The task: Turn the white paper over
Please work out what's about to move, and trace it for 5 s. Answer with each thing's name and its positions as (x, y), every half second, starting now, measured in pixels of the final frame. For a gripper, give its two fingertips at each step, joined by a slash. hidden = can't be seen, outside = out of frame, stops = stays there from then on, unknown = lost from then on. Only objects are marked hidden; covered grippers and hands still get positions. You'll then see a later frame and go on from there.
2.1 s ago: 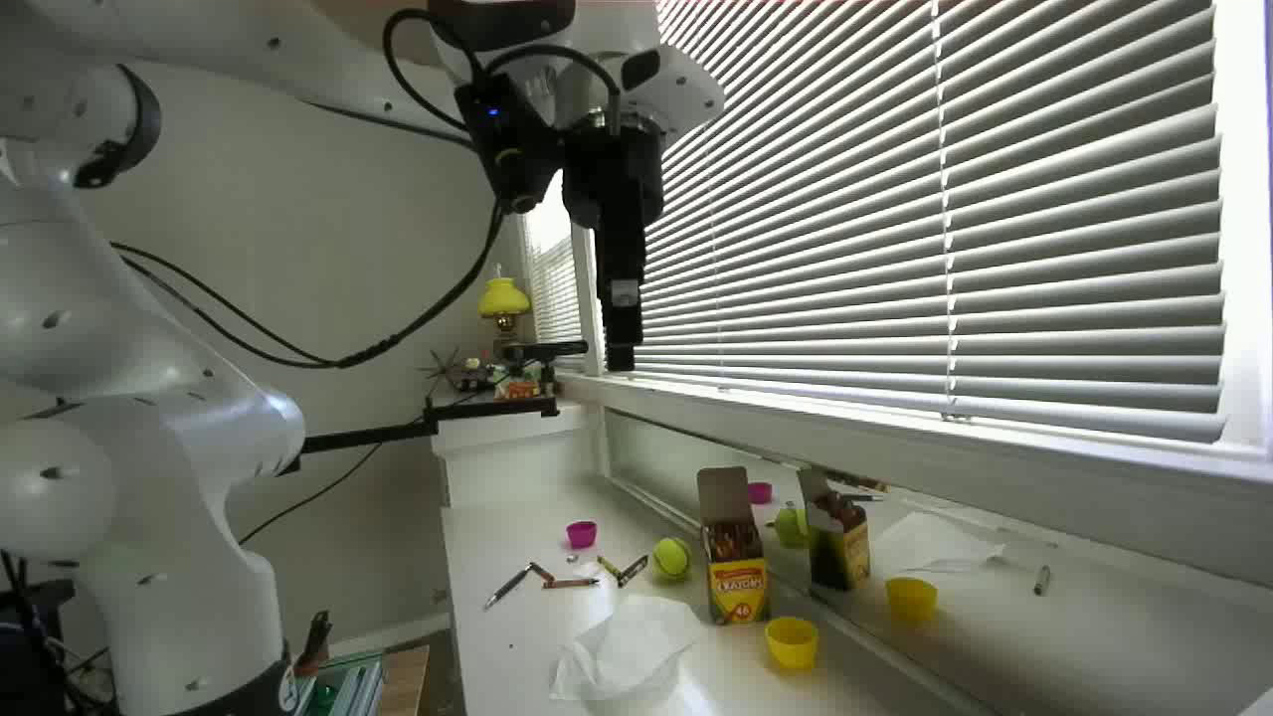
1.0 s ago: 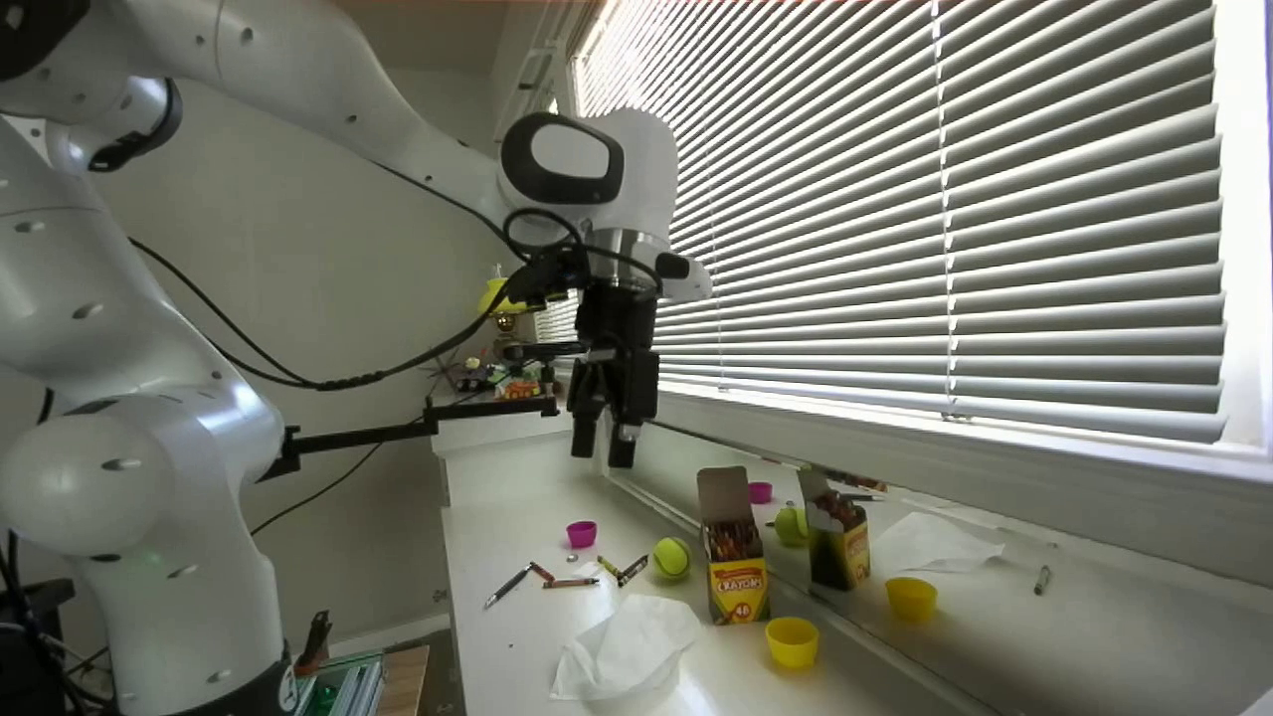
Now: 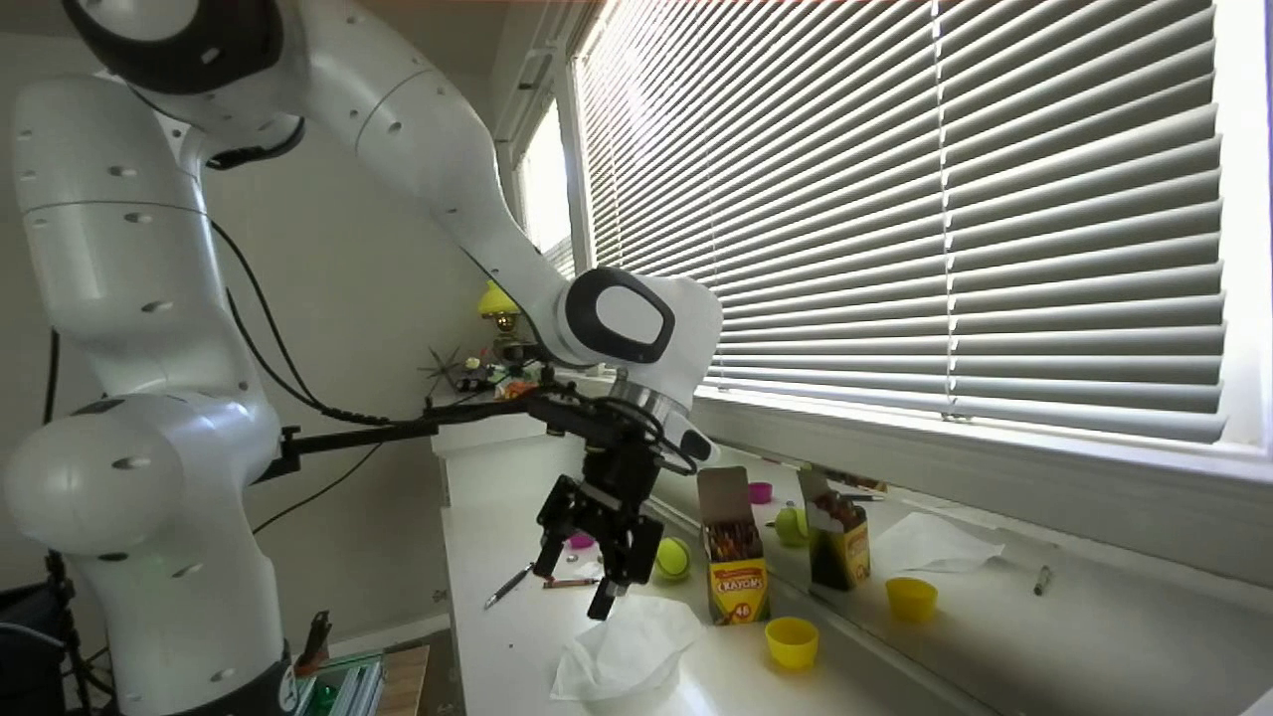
gripper: (596, 614)/(545, 576) (606, 657)/(551, 605) (652, 654)/(595, 608) (637, 642)/(582, 597) (629, 664)/(578, 610) (642, 678)/(592, 620) (644, 685)/(600, 623) (657, 693)/(624, 643) (649, 692)/(628, 659) (636, 674)/(636, 674) (642, 676)/(636, 666)

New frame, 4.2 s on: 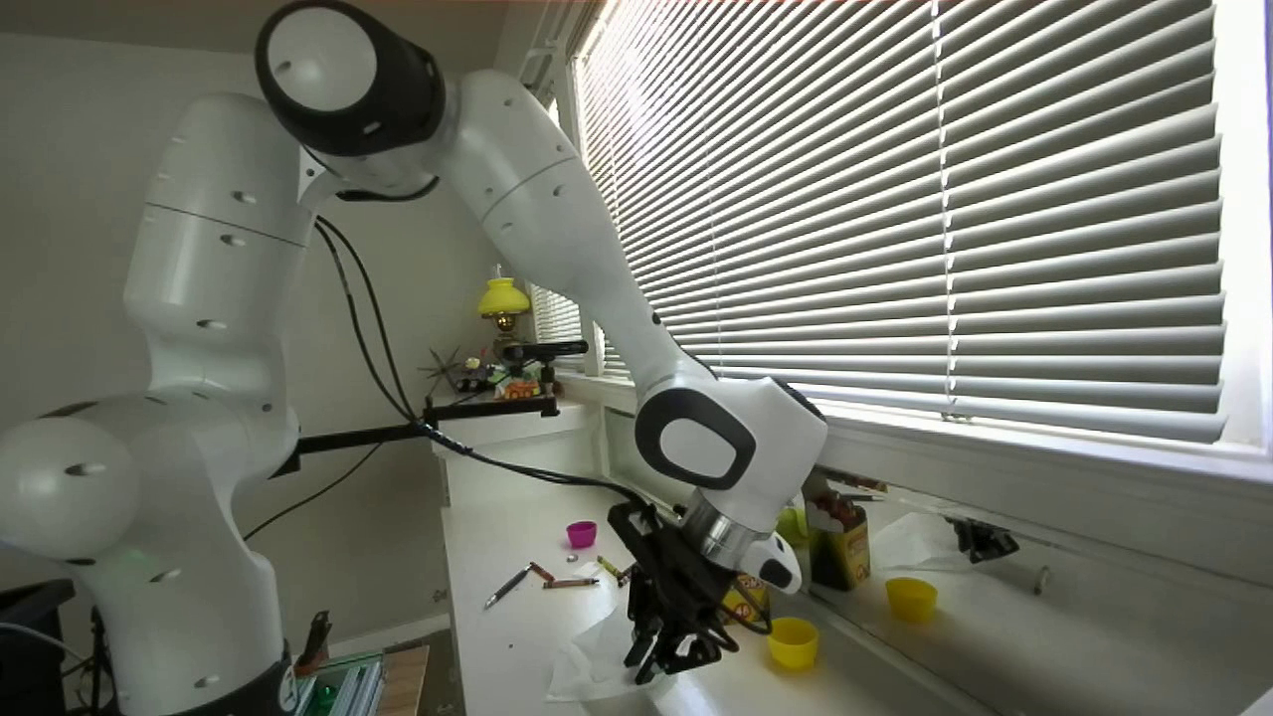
white paper napkin: (617, 652) (613, 656) (608, 659) (604, 662) (603, 662) (611, 664) (638, 660) (673, 654) (665, 659) (649, 666) (644, 667)
gripper: (642, 684)/(631, 666) (636, 674)/(636, 673) (647, 682)/(631, 658) (651, 690)/(620, 644) (637, 678)/(622, 655) (630, 664)/(630, 663) (667, 591)/(667, 591) (648, 571)/(647, 571) (592, 621)/(592, 621) (571, 636)/(570, 636) (564, 663)/(563, 663)

